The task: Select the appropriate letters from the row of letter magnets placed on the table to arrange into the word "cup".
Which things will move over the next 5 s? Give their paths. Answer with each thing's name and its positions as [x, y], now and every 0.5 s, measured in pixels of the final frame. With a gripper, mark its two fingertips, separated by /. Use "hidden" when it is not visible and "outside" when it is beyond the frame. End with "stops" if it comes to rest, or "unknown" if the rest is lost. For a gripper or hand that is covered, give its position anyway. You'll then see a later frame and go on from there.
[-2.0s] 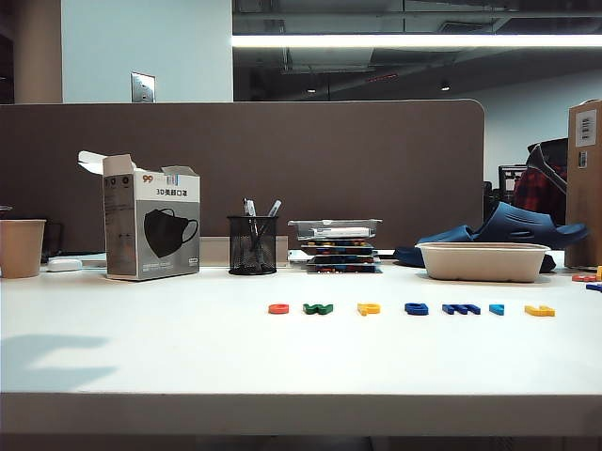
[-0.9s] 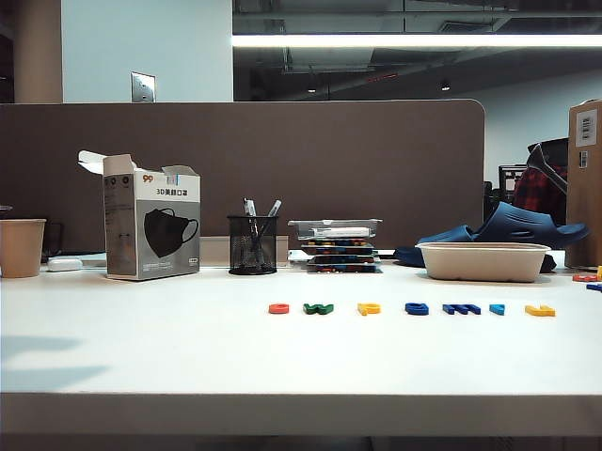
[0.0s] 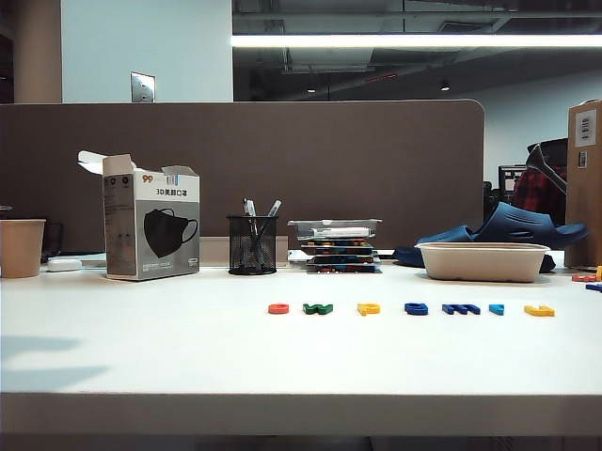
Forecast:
robot's right gripper: outside outside outside outside [309, 97]/[312, 99] [309, 135]/[312, 137] [325, 105]/[328, 106] [298, 157]/[301, 158] [267, 210]/[270, 210] [247, 244]/[274, 248] [247, 274]/[281, 278]

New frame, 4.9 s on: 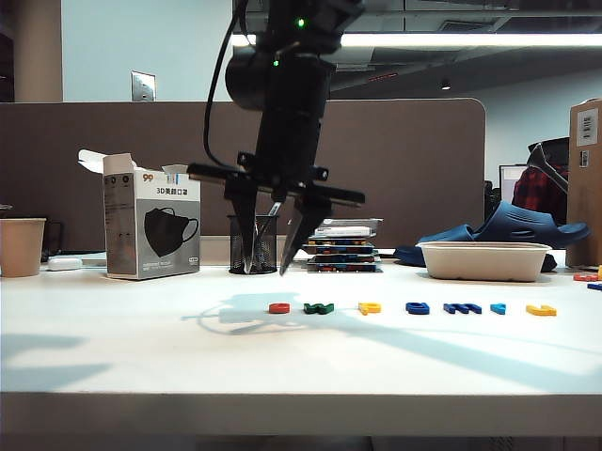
red letter c magnet: [278, 308] [278, 308] [278, 308] [278, 308] [278, 308] [278, 308] [278, 308] [277, 308] [278, 308] [280, 309] [278, 284]
robot's right gripper: [246, 268]/[279, 272] [251, 284]/[291, 287] [255, 294]/[295, 296] [251, 291]/[290, 294] [253, 299]/[292, 301] [252, 305]/[291, 307] [256, 305]/[291, 307] [262, 306]/[287, 307] [264, 306]/[286, 307] [266, 307]/[288, 308] [265, 284]/[287, 285]

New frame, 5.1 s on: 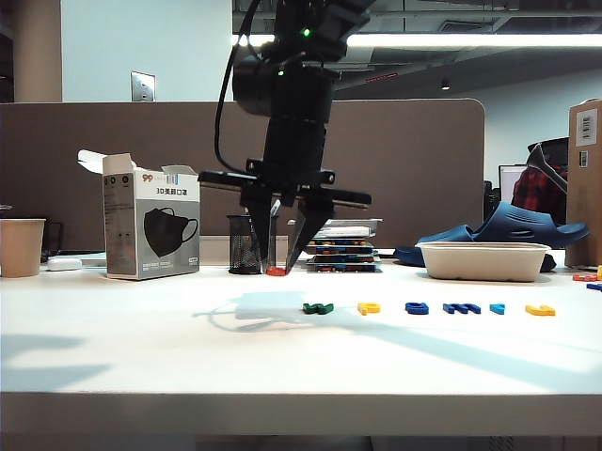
red letter c magnet: [277, 272] [309, 213] [334, 163] [326, 163] [320, 246] [307, 295] [295, 320] [300, 331] stops
robot's right gripper: [263, 266]/[284, 268] [311, 221]/[333, 221] [324, 143]/[347, 144] [311, 163]/[335, 164] [303, 247]/[328, 248] [296, 295]/[322, 295] [283, 325]/[309, 324] [285, 330]/[312, 329] [284, 330]/[313, 329] [278, 331]/[319, 330] [267, 332]/[320, 331]

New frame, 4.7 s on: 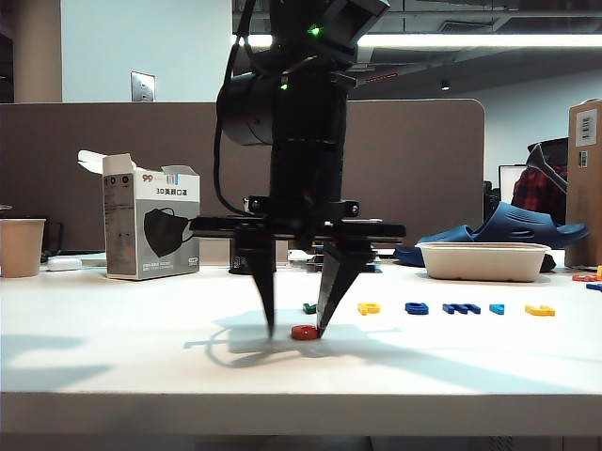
robot's right gripper: [268, 331]/[319, 331] [267, 332]/[320, 332] [268, 330]/[342, 330] [255, 262]/[323, 267] [316, 177]/[375, 179] [388, 117]/[447, 119] [428, 77]/[489, 79] [438, 25]/[500, 33] [500, 36]/[567, 47] [496, 117]/[564, 125] [493, 200]/[558, 201]

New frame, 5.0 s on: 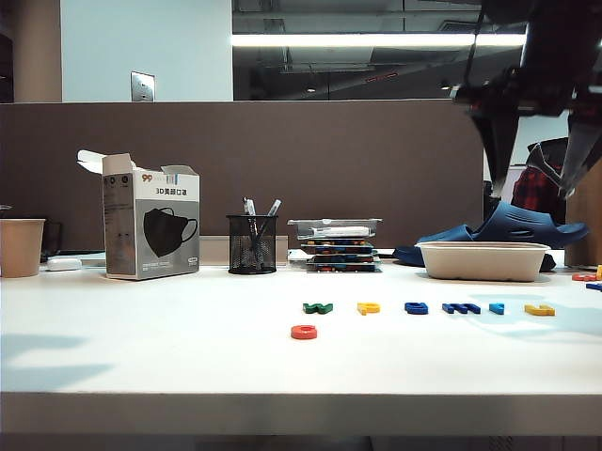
robot's right gripper: [494, 195]/[560, 197] [510, 209]/[568, 219] [528, 237]/[584, 243] [525, 260]/[581, 267] [514, 285]/[563, 288] [515, 299]/[564, 301] [515, 303]/[563, 304] [512, 304]/[558, 304] [512, 311]/[559, 311] [520, 312]/[553, 311] [523, 312]/[550, 312]

